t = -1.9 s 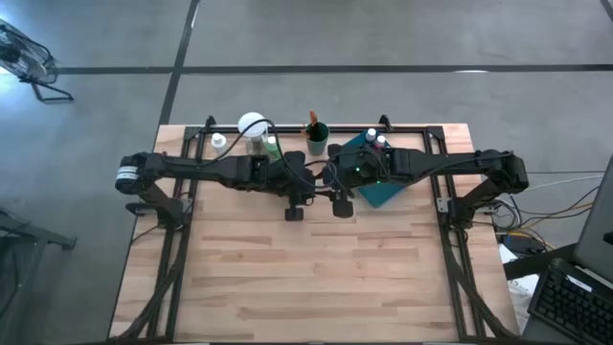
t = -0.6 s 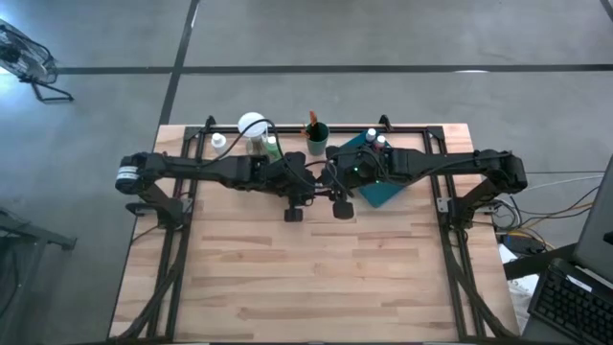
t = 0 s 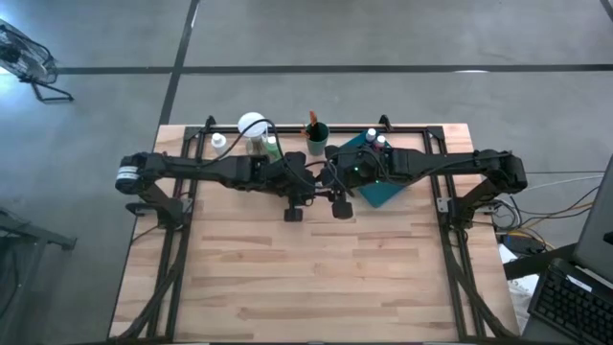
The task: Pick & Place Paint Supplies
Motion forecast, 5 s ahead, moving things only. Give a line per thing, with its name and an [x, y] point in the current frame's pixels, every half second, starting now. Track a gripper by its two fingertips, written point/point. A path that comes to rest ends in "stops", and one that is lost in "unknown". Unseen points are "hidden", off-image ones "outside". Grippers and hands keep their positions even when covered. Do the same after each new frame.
dark pink paint bottle: [319, 186] [319, 186] [319, 186] [320, 186] [326, 180] [353, 168] [376, 161] [389, 160] [395, 160] stops
robot's left gripper: [314, 187]/[314, 196] [314, 187]/[313, 196] [314, 187]/[314, 196] [312, 185]/[311, 199] [293, 173]/[296, 194] [280, 167]/[287, 186] [270, 158]/[281, 176] [268, 156]/[279, 173] [267, 153]/[278, 170] [269, 148]/[281, 166] [269, 148]/[281, 166]
robot's right gripper: [312, 194]/[311, 184] [312, 193]/[311, 185] [312, 192]/[312, 185] [315, 192]/[314, 185] [321, 190]/[320, 182] [354, 166]/[357, 159] [381, 164]/[386, 159] [391, 164]/[396, 160] stops

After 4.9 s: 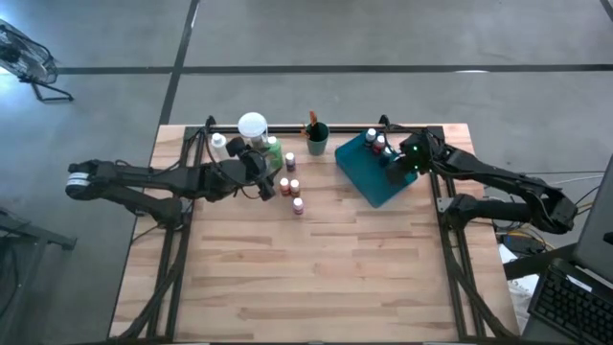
robot's left gripper: [269, 148]/[281, 166] [269, 148]/[281, 166] [269, 148]/[281, 166] [269, 148]/[281, 166] [269, 148]/[281, 166] [269, 148]/[281, 166] [270, 150]/[281, 167] [270, 155]/[281, 172] [265, 167]/[274, 184] [273, 200]/[278, 218] [283, 207]/[288, 224]
robot's right gripper: [392, 163]/[397, 160] [393, 160]/[398, 157] [393, 160]/[398, 157] [391, 162]/[400, 157] [391, 161]/[401, 155] [391, 144]/[402, 137] [387, 130]/[395, 122] [366, 153]/[369, 144] [341, 176]/[342, 168] [342, 176]/[344, 165] [343, 170]/[345, 159]

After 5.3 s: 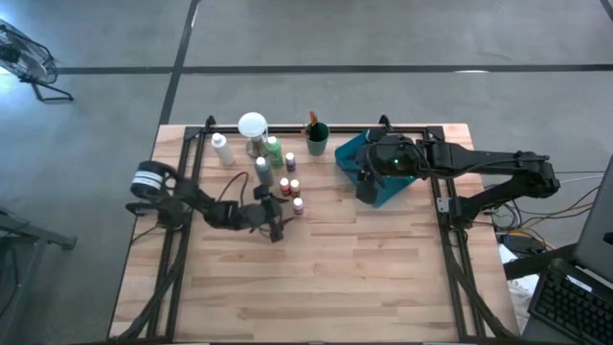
purple paint bottle: [298, 206] [298, 206] [297, 206] [297, 206] [306, 210] [317, 213] [325, 209] [329, 206] [331, 205] [331, 204] [336, 203]
red-orange paint bottle: [284, 187] [284, 187] [284, 187] [285, 187] [291, 185] [295, 182] stops
robot's left gripper: [288, 201]/[294, 217] [297, 201]/[302, 217] [299, 199]/[304, 213] [301, 204]/[303, 211] [310, 210]/[311, 217] [322, 213]/[322, 220] [328, 208]/[329, 216] [333, 205]/[334, 212] stops
robot's right gripper: [344, 169]/[346, 161] [344, 168]/[346, 162] [345, 170]/[347, 161] [345, 170]/[347, 162] [337, 183]/[338, 177] [331, 201]/[332, 189] [330, 210]/[330, 195] [328, 210]/[328, 198] stops

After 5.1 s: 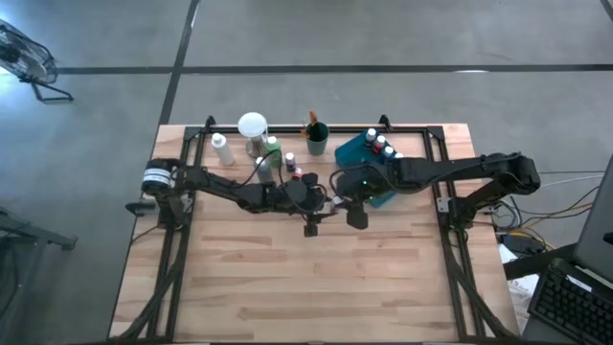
purple paint bottle: [337, 202] [356, 189] [384, 176] [398, 171] [403, 169] stops
robot's left gripper: [334, 201]/[335, 213] [321, 186]/[323, 205] [309, 175]/[314, 193] [295, 163]/[303, 181] [290, 161]/[298, 178] stops
robot's right gripper: [334, 206]/[334, 199] [352, 192]/[354, 185] [382, 176]/[386, 171] [397, 170]/[402, 166] stops

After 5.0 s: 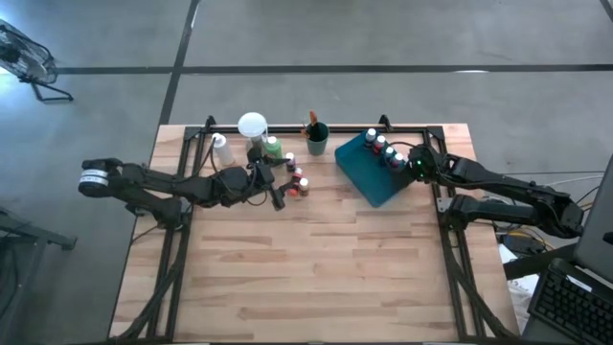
robot's left gripper: [290, 159]/[299, 177] [290, 159]/[299, 177] [290, 160]/[298, 178] [285, 173]/[291, 190] [290, 184]/[295, 201] [297, 181]/[304, 197] [292, 179]/[301, 193] [285, 181]/[299, 192] [294, 185]/[308, 195] [296, 179]/[309, 188] [299, 179]/[310, 186]
robot's right gripper: [401, 169]/[407, 167] [399, 170]/[409, 166] [397, 163]/[407, 159] [390, 150]/[398, 145] [382, 148]/[387, 143] stops

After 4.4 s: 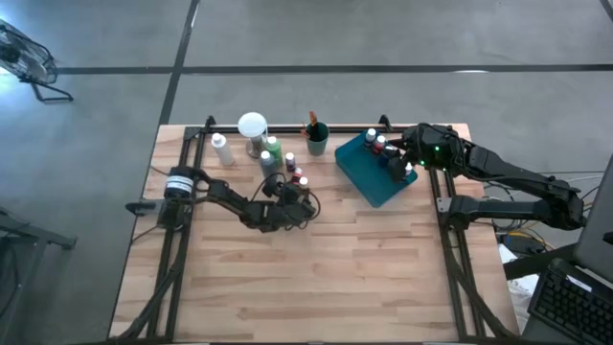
brown paint bottle: [304, 186] [308, 191] [313, 197] [318, 202] [313, 199] [316, 196] [319, 196] [319, 196] [319, 196] [324, 192] [343, 171]
robot's left gripper: [295, 179]/[309, 188] [298, 178]/[311, 186] [303, 181]/[308, 185] [320, 199]/[322, 206] [312, 200]/[313, 207] [317, 195]/[317, 203] [320, 196]/[320, 203] [320, 196]/[320, 203] [320, 196]/[319, 203] [319, 194]/[319, 205] [311, 177]/[314, 190]
robot's right gripper: [381, 149]/[386, 143] [382, 149]/[385, 144] [383, 148]/[385, 145] [375, 162]/[376, 159] [350, 183]/[351, 177] [333, 200]/[332, 189] [324, 200]/[324, 189] [320, 198]/[319, 187] [317, 197]/[316, 190] [319, 197]/[318, 190] [347, 172]/[349, 166]

